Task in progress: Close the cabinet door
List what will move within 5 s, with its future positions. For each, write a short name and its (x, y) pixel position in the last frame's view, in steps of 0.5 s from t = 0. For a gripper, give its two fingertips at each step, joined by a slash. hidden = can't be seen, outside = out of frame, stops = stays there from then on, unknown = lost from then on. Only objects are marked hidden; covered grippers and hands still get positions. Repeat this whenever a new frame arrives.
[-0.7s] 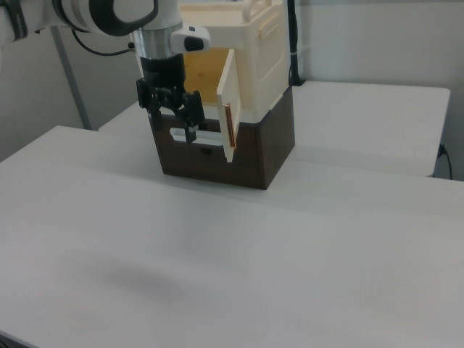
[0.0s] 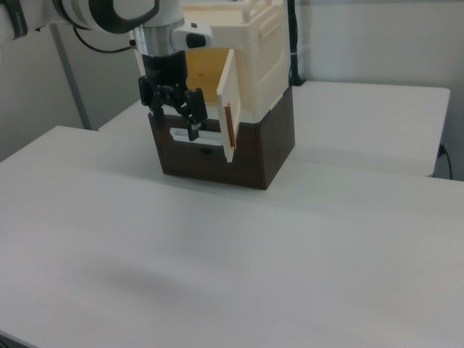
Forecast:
cream cabinet door with copper handle: (229, 104) (228, 105) (228, 105) (223, 104) (197, 99) (195, 92) (194, 84) (192, 77) stops
gripper: (195, 139)/(164, 127) (193, 141)/(183, 140) (237, 140)/(236, 140) (258, 126)/(257, 127) (202, 116)/(198, 117) (169, 99)/(165, 99) (165, 88)/(163, 89) (170, 78)/(168, 78) (171, 70)/(169, 69) (165, 100)/(162, 100) (163, 130)/(156, 128)

